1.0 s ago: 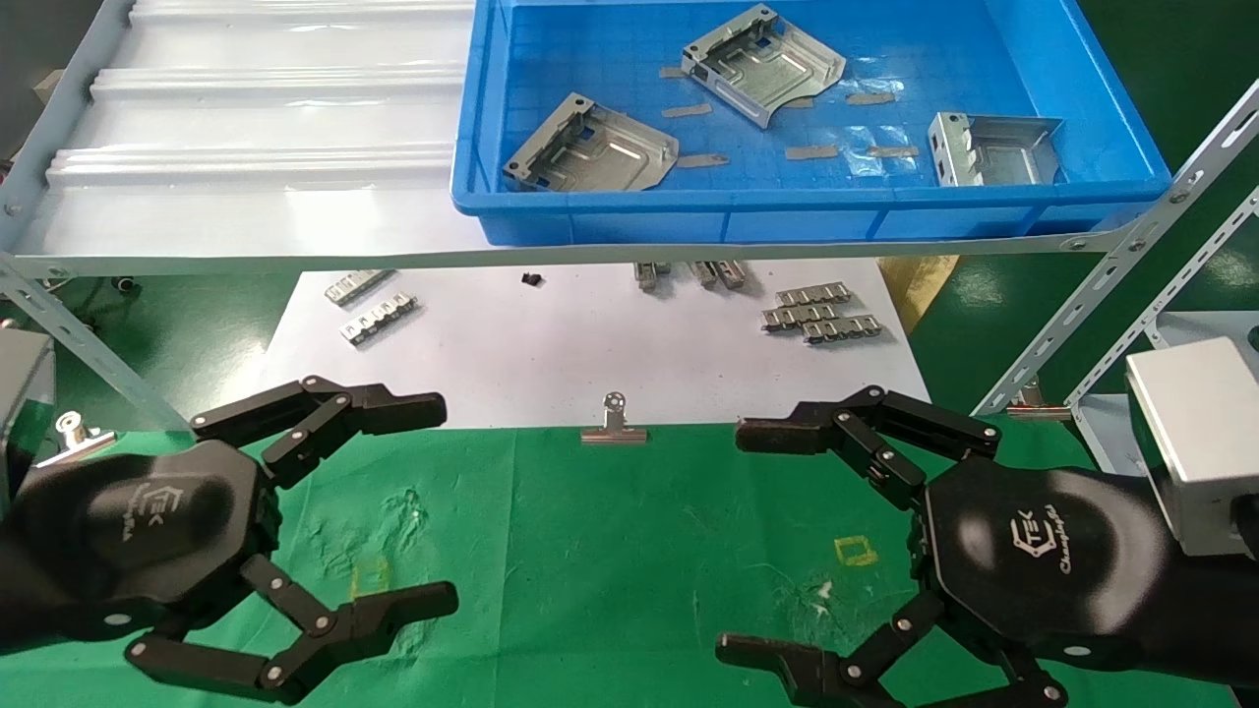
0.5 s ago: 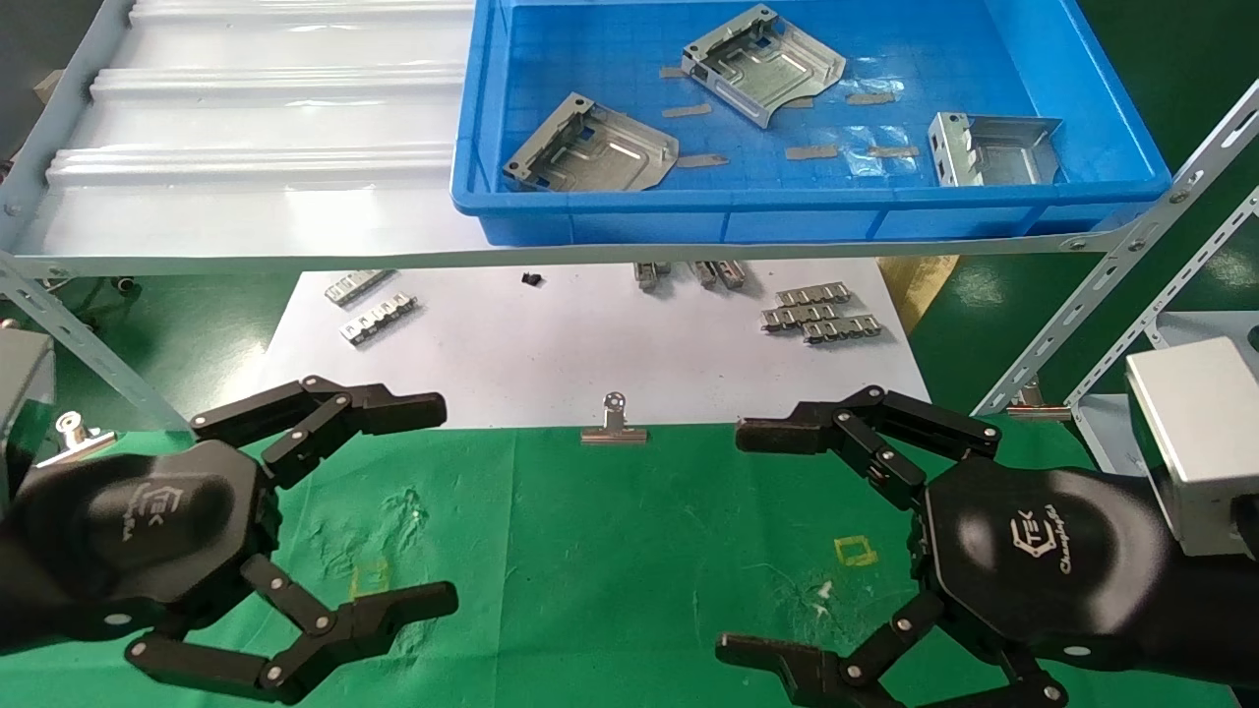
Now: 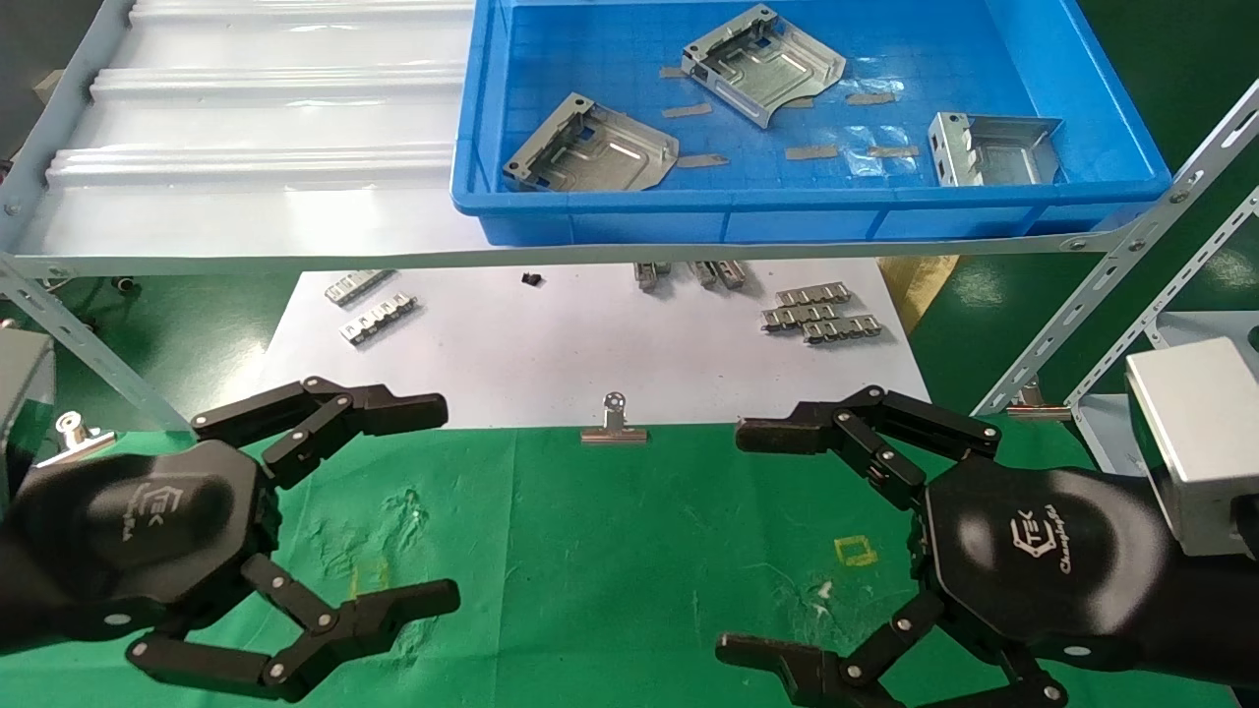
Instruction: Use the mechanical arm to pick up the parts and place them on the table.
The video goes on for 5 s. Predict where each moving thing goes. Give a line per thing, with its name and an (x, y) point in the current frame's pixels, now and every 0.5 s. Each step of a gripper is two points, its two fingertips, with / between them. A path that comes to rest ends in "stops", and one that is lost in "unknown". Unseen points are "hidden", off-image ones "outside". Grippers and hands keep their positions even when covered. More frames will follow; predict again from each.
silver stamped metal bracket: (763, 65) (763, 65) (763, 65) (763, 65) (763, 65) (763, 65) (763, 65) (763, 63) hidden (692, 2) (770, 250)
robot's left gripper: (459, 621)/(464, 435) (471, 602)/(474, 447) (490, 559)/(490, 479) (496, 527)/(496, 507) (497, 521)/(497, 512) (497, 521)/(497, 512) (497, 521)/(497, 512) (497, 521)/(497, 512) (497, 525)/(496, 509) (492, 552)/(492, 485) (474, 597)/(477, 451)
robot's right gripper: (742, 671)/(746, 492) (742, 671)/(746, 492) (715, 550)/(732, 401) (664, 162)/(721, 94) (673, 129)/(733, 83) (685, 108)/(741, 75) (682, 116)/(714, 95) (698, 99)/(707, 93) (686, 45)/(689, 41) (699, 115)/(700, 109) (772, 376)/(772, 370)

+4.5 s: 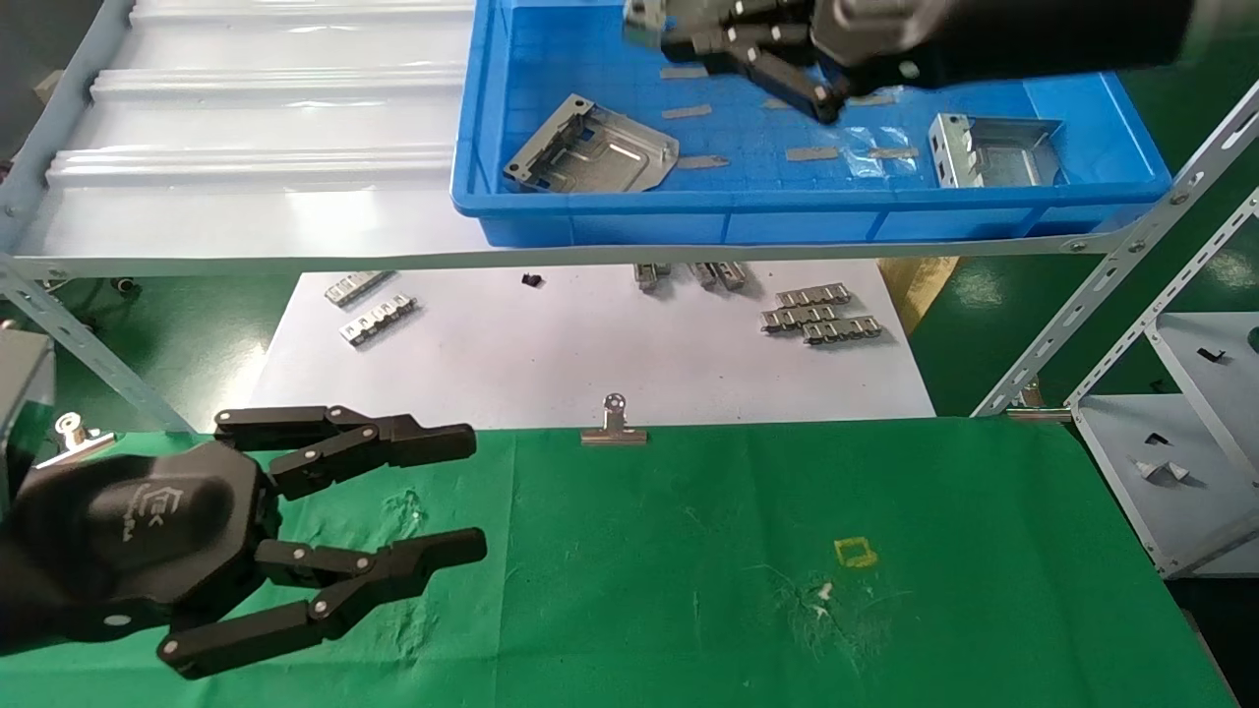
silver stamped metal bracket: (692, 2) (770, 250) (848, 498) (858, 512) (868, 526) (877, 541) stops
robot's left gripper: (492, 552)/(492, 485) (474, 597)/(477, 451) (460, 620)/(465, 436) stops
robot's right gripper: (699, 115)/(700, 109) (772, 376)/(772, 370) (837, 583)/(836, 577) (867, 631)/(866, 626) (876, 625)/(875, 621) (879, 608)/(875, 596) (847, 579)/(839, 532) (838, 602)/(825, 518) (782, 621)/(775, 514) (742, 632)/(742, 510) (728, 648)/(733, 502)

